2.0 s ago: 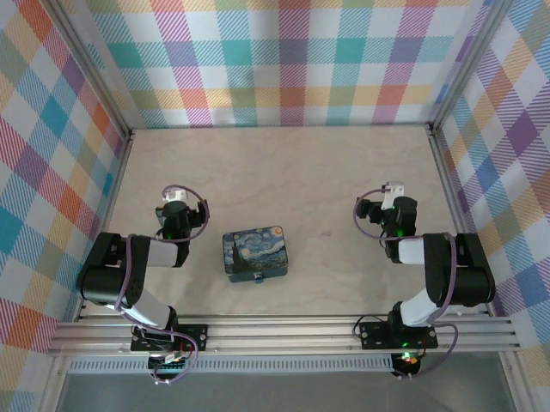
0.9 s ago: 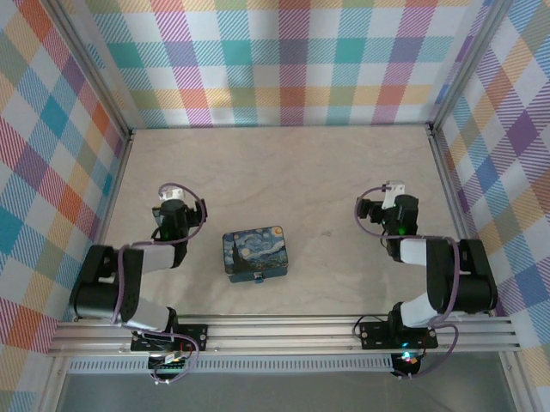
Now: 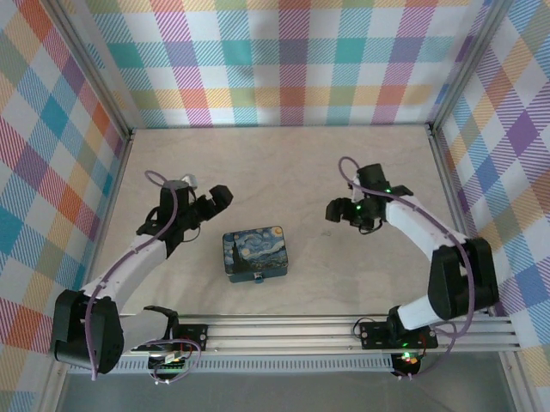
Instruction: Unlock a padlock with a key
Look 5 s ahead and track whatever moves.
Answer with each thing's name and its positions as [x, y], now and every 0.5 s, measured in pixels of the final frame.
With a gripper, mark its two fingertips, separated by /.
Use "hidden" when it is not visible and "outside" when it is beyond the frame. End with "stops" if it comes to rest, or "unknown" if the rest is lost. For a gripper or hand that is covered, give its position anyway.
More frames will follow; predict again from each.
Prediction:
small silver key: [326, 233] [326, 233] [326, 233] [326, 233] [320, 226] [306, 201] [303, 185] [294, 183] [289, 187] stops
robot's left gripper: [206, 203]/[228, 191] [209, 209]/[232, 197] [207, 211]/[230, 199] [206, 213]/[230, 200] [222, 202]/[244, 192] [250, 182]/[264, 170] [276, 181]/[279, 161] [294, 191]/[292, 167] [294, 188]/[291, 169] [293, 185]/[290, 174] [292, 184]/[291, 177]
robot's right gripper: [330, 214]/[351, 218] [325, 227]/[340, 227] [327, 227]/[335, 227] [330, 228]/[331, 228] [320, 218]/[320, 218] [310, 189]/[310, 190] [307, 171]/[307, 171] [297, 174]/[297, 175] [291, 177]/[291, 177] stops

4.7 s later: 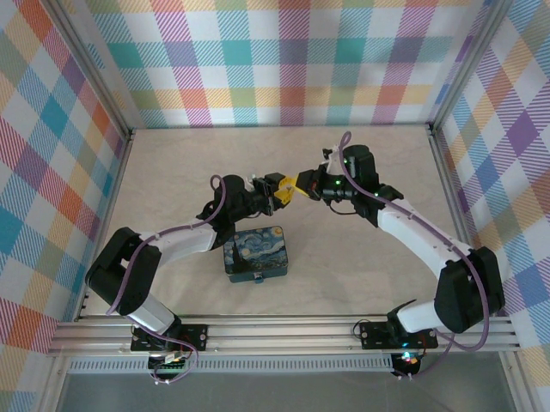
small silver key: [289, 188] [288, 183] [288, 178] [287, 173] [288, 169] [288, 169] [288, 169] [292, 173] [298, 179] [302, 182] [303, 183]
robot's left gripper: [292, 185]/[290, 176] [292, 183]/[291, 178] [292, 179]/[292, 179] [287, 152]/[287, 152] [289, 149]/[289, 149] [290, 149]/[290, 149] [291, 150]/[291, 150] [289, 150]/[292, 151] [245, 164]/[268, 166] [207, 225]/[237, 223] [221, 241]/[249, 238]
robot's right gripper: [292, 178]/[293, 178] [293, 179]/[293, 179] [301, 179]/[305, 183] [309, 169]/[314, 170] [291, 170]/[294, 170] [289, 168]/[291, 167] [289, 166]/[290, 166] [290, 169]/[290, 169] [302, 179]/[302, 179] [306, 183]/[307, 183] [308, 184]/[308, 184]

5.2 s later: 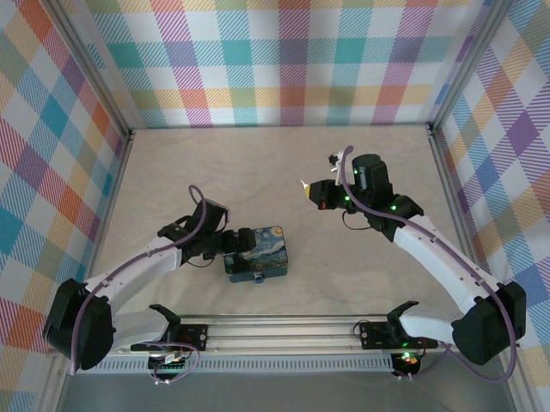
blue Starry Night tin box: [255, 254] [267, 241] [278, 228] [286, 220] [286, 220] [288, 215] [290, 210] stops
small blue padlock: [259, 280] [267, 265] [276, 251] [281, 242] [281, 242] [282, 237] [283, 231] [283, 231] hidden hidden hidden
small silver key: [304, 184] [305, 191] [305, 198] [303, 204] [298, 208] [299, 207] stops
robot's left gripper: [223, 242]/[251, 239] [235, 237]/[259, 235] [256, 208]/[278, 212] [259, 186]/[282, 192] [244, 204]/[266, 209] [264, 232]/[283, 233] [270, 219]/[286, 220] [262, 223]/[278, 226] [271, 226]/[287, 231] [276, 224]/[290, 229] [281, 224]/[291, 229]
robot's right gripper: [308, 184]/[308, 184] [309, 186]/[309, 186] [311, 190]/[311, 190] [306, 205]/[307, 205] [300, 208]/[300, 208] [300, 212]/[300, 212] [304, 210]/[304, 210] stops

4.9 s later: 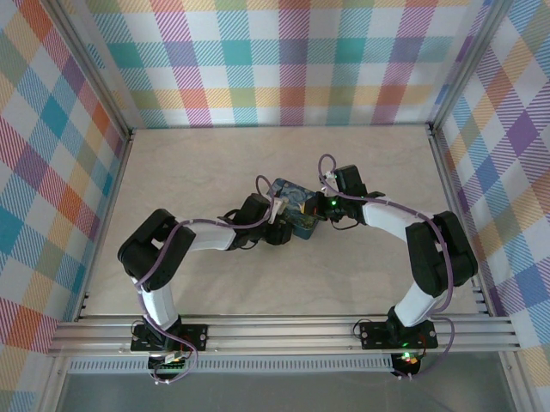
small silver key: [302, 206] [302, 206] [302, 206] [302, 206] [302, 206] [304, 203] [305, 210] [305, 223] [306, 236] stops
robot's left gripper: [280, 224]/[291, 229] [283, 224]/[292, 228] [284, 225]/[293, 228] [285, 225]/[293, 228] [286, 226]/[293, 228] [287, 225]/[293, 226] [291, 225]/[296, 225] [295, 224]/[300, 223] stops
robot's right gripper: [303, 207]/[304, 207] [303, 207]/[304, 207] [303, 207]/[303, 207] [303, 207]/[303, 207] [303, 206]/[304, 206] [304, 205]/[304, 205] [317, 201]/[317, 201] [319, 226]/[319, 226] [309, 235]/[309, 235] stops

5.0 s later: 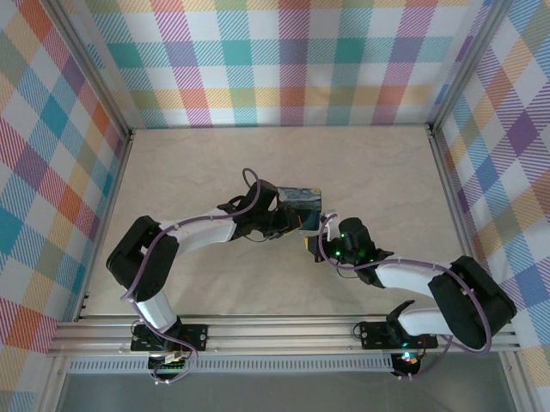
blue Starry Night tin box: [294, 209] [294, 209] [294, 208] [293, 208] [292, 207] [290, 206] [289, 204] [288, 203] [286, 201] [284, 200] [282, 199]
small silver key: [305, 238] [304, 235] [302, 232] [301, 230] [300, 229] [299, 226] [299, 224] [298, 223] [297, 224] stops
robot's right gripper: [307, 235]/[307, 235] [305, 232]/[305, 232] [304, 230]/[305, 230] [304, 229]/[304, 229] [303, 227]/[303, 227] [302, 226]/[303, 226] [302, 223]/[302, 223] [300, 219]/[300, 219] [299, 218]/[299, 218] [300, 223]/[300, 223] [297, 224]/[298, 224]

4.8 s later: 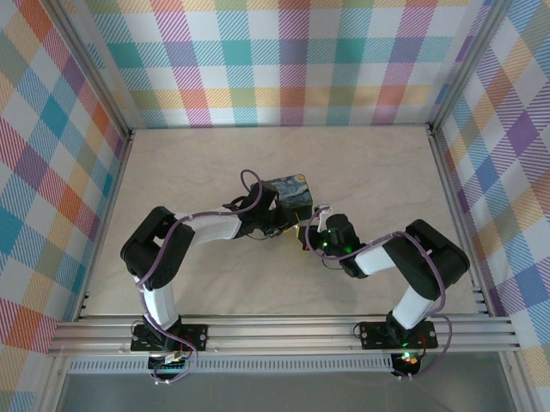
robot's left gripper: [294, 222]/[299, 219] [288, 224]/[296, 220] [273, 219]/[285, 211] [271, 226]/[277, 218] [276, 226]/[282, 218] [278, 225]/[284, 217] [282, 222]/[287, 215] [286, 218]/[290, 213] [290, 216]/[292, 214] stops
robot's right gripper: [299, 225]/[299, 225] [295, 225]/[295, 225] [294, 225]/[294, 225] [291, 226]/[291, 226] [290, 226]/[291, 226] [290, 227]/[290, 227] [291, 226]/[291, 226] [291, 226]/[292, 226] [292, 224]/[293, 224] [294, 221]/[301, 224] [308, 206]/[328, 209]

